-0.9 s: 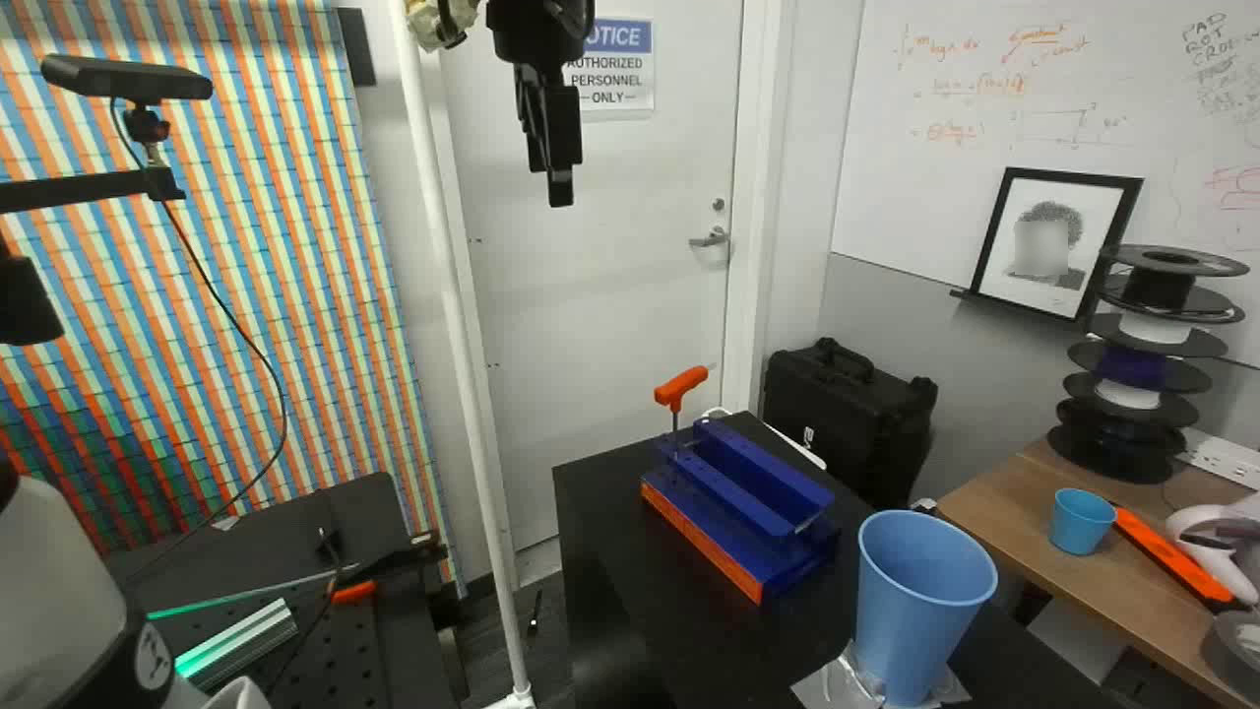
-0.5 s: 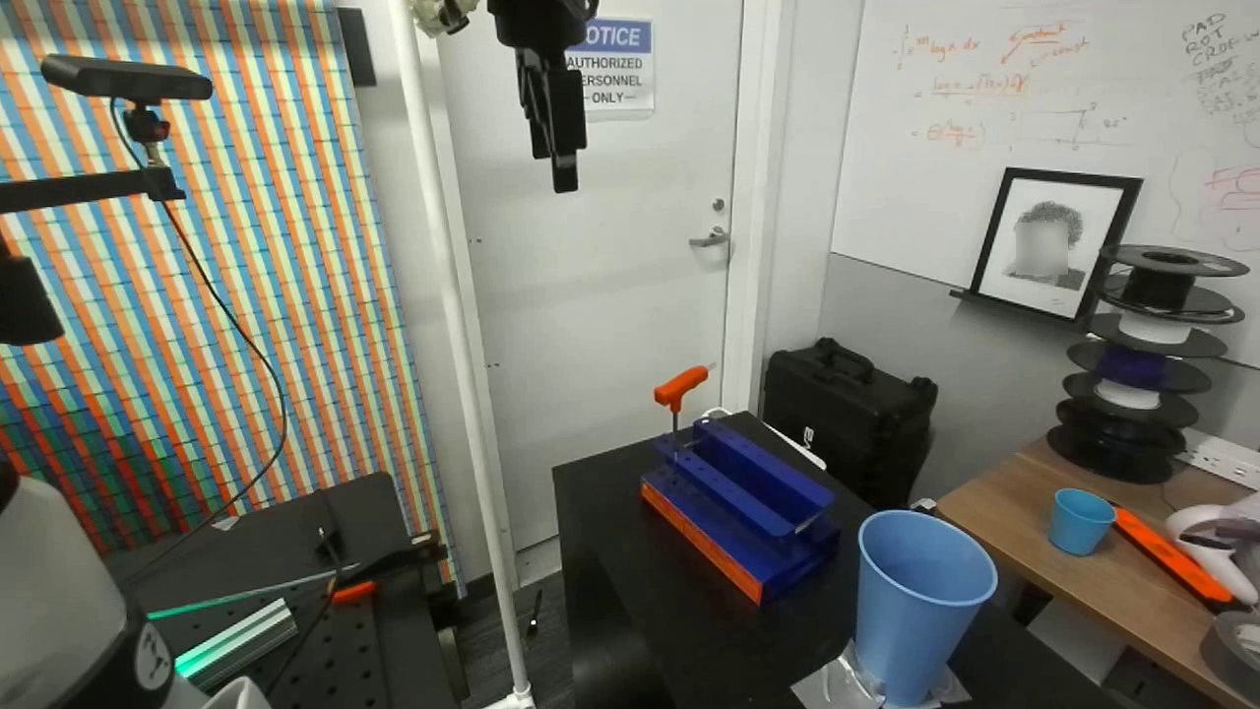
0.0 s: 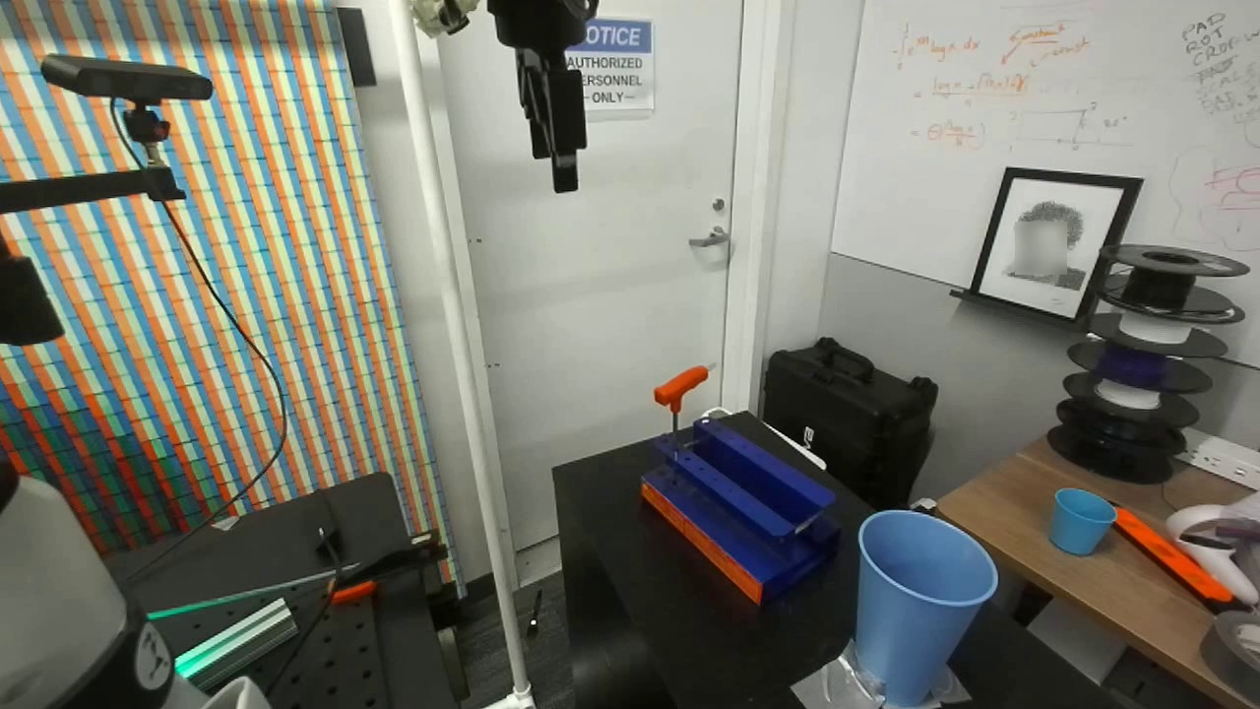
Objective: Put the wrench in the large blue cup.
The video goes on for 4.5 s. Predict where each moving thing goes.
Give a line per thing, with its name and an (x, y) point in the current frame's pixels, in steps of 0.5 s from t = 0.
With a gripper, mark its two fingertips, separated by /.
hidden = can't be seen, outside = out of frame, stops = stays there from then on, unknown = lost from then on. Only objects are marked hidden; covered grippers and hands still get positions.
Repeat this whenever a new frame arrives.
orange T-handle wrench: (679, 421) (679, 421) (679, 421) (679, 421) (678, 423) (684, 423) (687, 374) (755, 315) (864, 366) (907, 464)
gripper: (567, 190)/(545, 160) (572, 210)/(546, 180) (643, 301)/(598, 273) (691, 393)/(636, 360) (697, 425)/(656, 401) (688, 411)/(674, 403) (693, 354)/(679, 348) (737, 268)/(720, 265) (872, 321)/(849, 315) (933, 436)/(909, 423)

